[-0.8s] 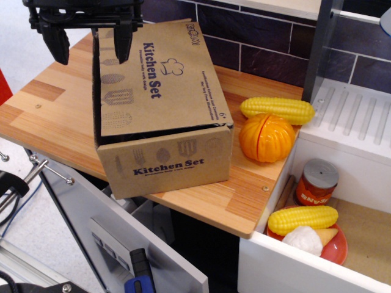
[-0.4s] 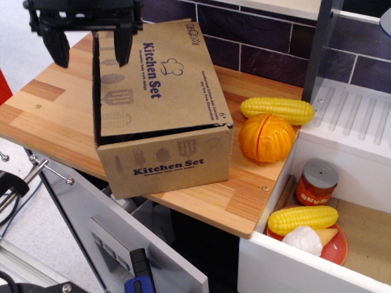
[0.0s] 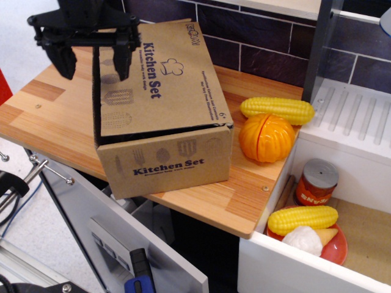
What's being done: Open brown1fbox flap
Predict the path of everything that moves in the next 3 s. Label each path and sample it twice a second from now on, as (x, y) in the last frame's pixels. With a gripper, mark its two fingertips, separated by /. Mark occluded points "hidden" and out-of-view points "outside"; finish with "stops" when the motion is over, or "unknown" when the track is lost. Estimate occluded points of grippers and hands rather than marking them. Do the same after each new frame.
brown cardboard box: (161, 110) (161, 110) (161, 110) (161, 109) (163, 108) (168, 108) (173, 107)
black robot gripper: (70, 79)/(123, 80) (73, 89)/(123, 84) (82, 96)/(131, 86) (94, 91)/(145, 82) (108, 72)/(162, 66) (130, 38)/(187, 37) (153, 5)/(213, 9)

